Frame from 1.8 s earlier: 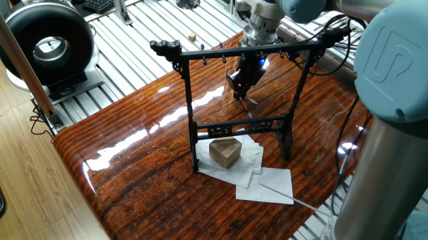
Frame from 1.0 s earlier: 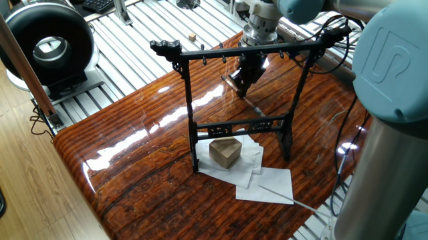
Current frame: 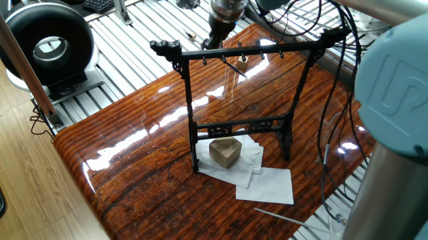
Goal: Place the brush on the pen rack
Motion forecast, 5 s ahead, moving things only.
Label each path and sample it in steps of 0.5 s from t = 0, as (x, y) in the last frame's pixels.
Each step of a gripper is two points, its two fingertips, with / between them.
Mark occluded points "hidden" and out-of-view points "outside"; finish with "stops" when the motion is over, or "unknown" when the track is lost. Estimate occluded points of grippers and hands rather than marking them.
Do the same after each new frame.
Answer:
calligraphy brush: (217, 55) (213, 56) (209, 57) (216, 60) (218, 60) (206, 55) (200, 57) (200, 63) (202, 71) (203, 75) (212, 76)
gripper: (213, 54)/(213, 54) (206, 54)/(206, 54) (203, 55)/(203, 55) (211, 58)/(211, 58) (214, 60)/(215, 60) (204, 54)/(204, 54) (196, 53)/(196, 53) (197, 62)/(197, 61) (199, 68)/(199, 68) (200, 74)/(199, 74) (207, 75)/(207, 75)

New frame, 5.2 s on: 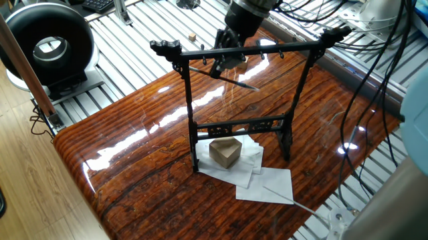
calligraphy brush: (217, 77) (222, 78) (235, 77) (237, 81) (232, 85) (229, 88) stops
gripper: (214, 76)/(214, 76) (221, 78)/(221, 78) (234, 78)/(233, 78) (235, 82)/(234, 81) (229, 85)/(229, 85) (225, 88)/(225, 88) stops

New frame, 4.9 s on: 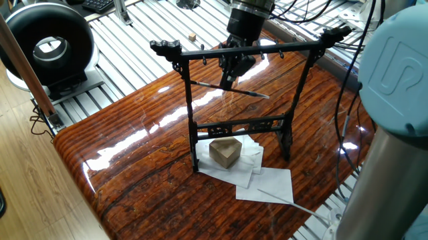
calligraphy brush: (228, 89) (227, 88) (223, 87) (219, 86) (216, 81) (213, 79) (216, 78) (220, 79) (227, 82) (229, 85) (231, 85)
gripper: (225, 89)/(225, 89) (224, 88)/(224, 88) (220, 86)/(220, 86) (216, 85)/(216, 85) (213, 81)/(213, 80) (207, 76)/(207, 76) (211, 76)/(211, 76) (216, 77)/(216, 77) (224, 81)/(223, 81) (227, 83)/(227, 83) (230, 84)/(230, 84)

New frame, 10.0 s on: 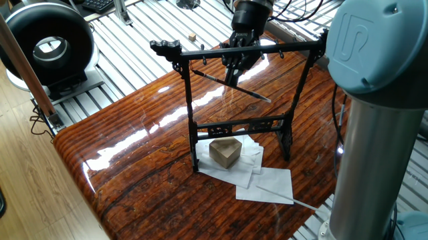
calligraphy brush: (232, 86) (233, 87) (235, 88) (236, 88) (237, 88) (235, 88) (231, 87) (228, 85) (223, 81) (219, 78) (215, 75)
gripper: (231, 85)/(230, 85) (232, 86)/(231, 86) (234, 87)/(233, 86) (235, 87)/(235, 87) (236, 88)/(235, 87) (232, 87)/(232, 87) (229, 86)/(229, 86) (227, 83)/(226, 83) (219, 79)/(219, 79) (218, 77)/(218, 77) (211, 72)/(210, 72)

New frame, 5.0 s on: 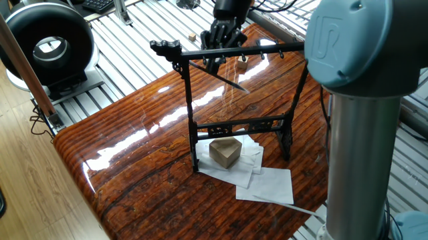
gripper: (211, 73)/(211, 73) (210, 72)/(210, 72) (213, 74)/(213, 74) (213, 72)/(213, 72) (215, 70)/(215, 70) (217, 69)/(217, 69) (216, 71)/(215, 71) (218, 73)/(217, 73) (221, 73)/(220, 73) stops

